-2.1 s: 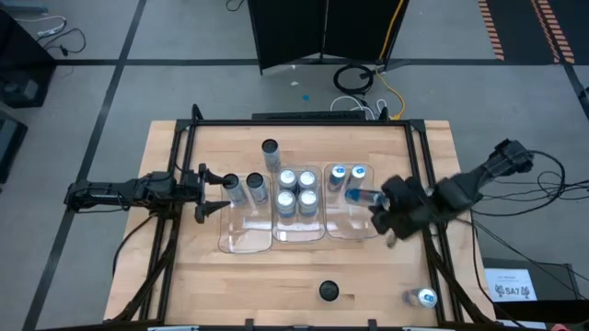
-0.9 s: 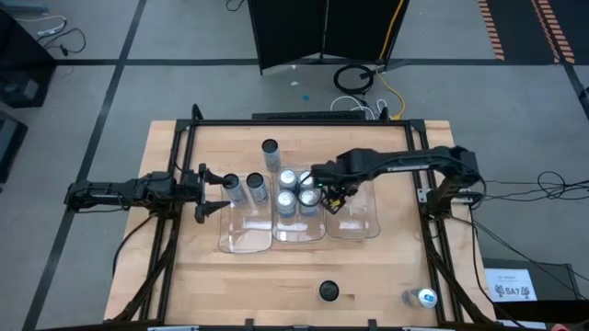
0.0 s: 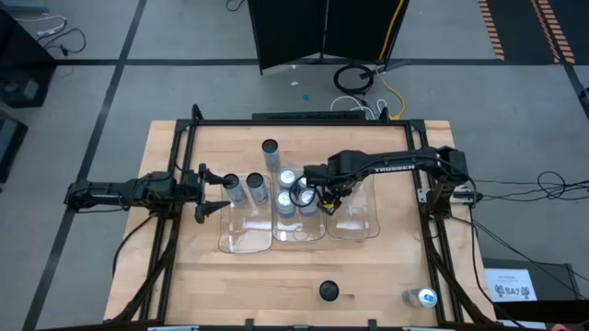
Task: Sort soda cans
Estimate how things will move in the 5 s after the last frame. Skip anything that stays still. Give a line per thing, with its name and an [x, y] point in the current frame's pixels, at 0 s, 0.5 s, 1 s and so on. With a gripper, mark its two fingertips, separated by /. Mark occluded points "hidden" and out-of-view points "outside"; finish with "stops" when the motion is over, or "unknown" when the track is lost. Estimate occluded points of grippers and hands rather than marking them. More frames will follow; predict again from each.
slim blue and silver can: [420, 298] [420, 298] [420, 298] [420, 298] [420, 298] hidden hidden hidden hidden [390, 257] [374, 209]
robot's right gripper: [334, 200]/[342, 189] [338, 202]/[349, 186] [356, 194]/[371, 179] [391, 239]/[408, 230] [395, 265]/[413, 260] [402, 283]/[419, 275] [412, 301]/[428, 290] [417, 307]/[432, 294] [420, 304]/[429, 294] [386, 259]/[391, 250] [376, 215]/[384, 209]

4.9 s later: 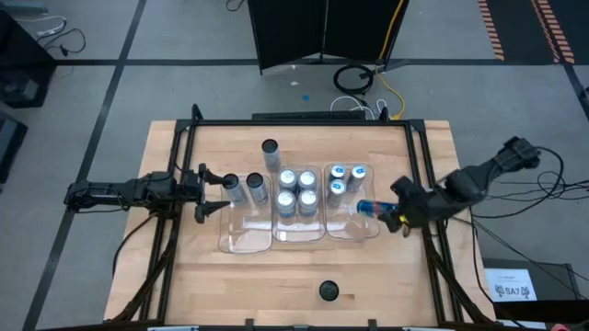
slim blue and silver can: [375, 210] [365, 204] hidden [358, 192] stops
robot's right gripper: [378, 217]/[386, 211] [367, 212]/[376, 205] [354, 198]/[363, 189] [357, 197]/[365, 186] [356, 194]/[364, 183] [357, 195]/[365, 184] [358, 198]/[369, 184] [360, 188]/[374, 174] [372, 192]/[388, 179] [368, 207]/[379, 190] [361, 209]/[363, 190]

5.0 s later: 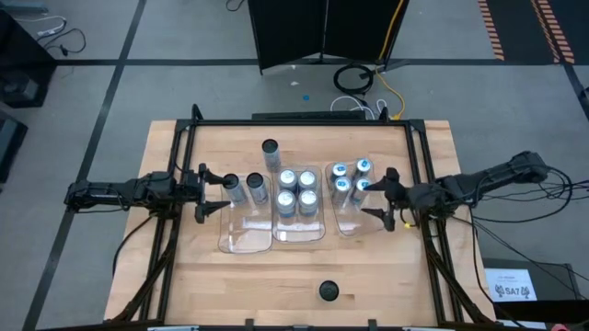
robot's left gripper: [231, 182]/[231, 202] [231, 182]/[231, 202] [231, 181]/[231, 202] [231, 181]/[231, 202] [230, 178]/[231, 194] [234, 163]/[240, 182] [262, 173]/[267, 198] [296, 202]/[298, 230] [305, 208]/[308, 235] [306, 213]/[308, 240] [304, 219]/[306, 250]
robot's right gripper: [361, 209]/[363, 190] [366, 217]/[364, 198] [373, 218]/[368, 199] stops

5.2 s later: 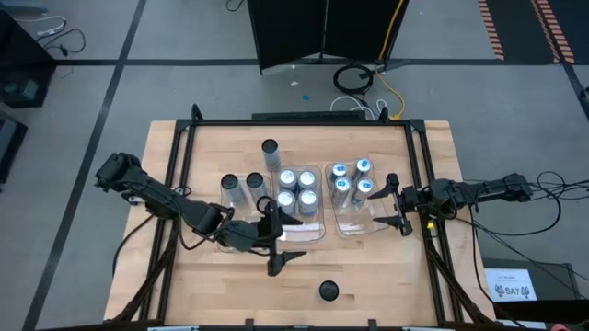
robot's left gripper: [303, 223]/[306, 252] [314, 250]/[314, 279] [321, 265]/[321, 293] [320, 276]/[317, 305] [320, 274]/[318, 303] [321, 277]/[320, 307] [329, 276]/[330, 305] [331, 274]/[332, 303] [332, 276]/[332, 306] [331, 274]/[332, 304] [331, 277]/[332, 300]

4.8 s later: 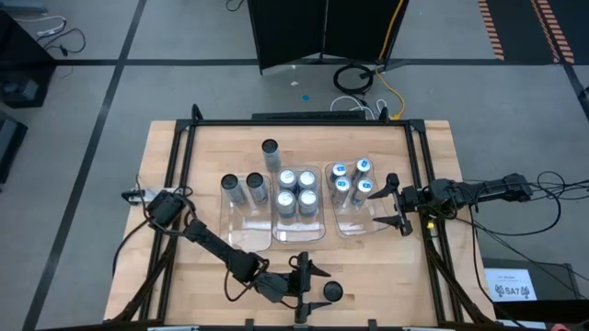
gray can with black top: [332, 291] [333, 289] [335, 289] [337, 284] [335, 277] [312, 240] [271, 210] [260, 206] stops
robot's left gripper: [331, 275]/[332, 302] [331, 278]/[332, 299] [333, 278]/[333, 299] [335, 274]/[336, 296] [333, 264]/[335, 287] [309, 228]/[314, 249] [264, 198]/[272, 215] [252, 195]/[261, 209] [247, 196]/[255, 208] [249, 198]/[258, 209] [250, 199]/[259, 211]

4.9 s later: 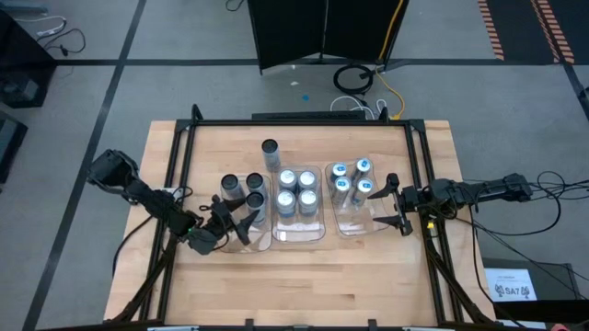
robot's left gripper: [250, 199]/[259, 211] [251, 201]/[260, 213] [252, 201]/[261, 215] [252, 202]/[263, 219] [246, 199]/[256, 218] [219, 155]/[235, 169] [232, 128]/[249, 143] [259, 132]/[278, 142] stops

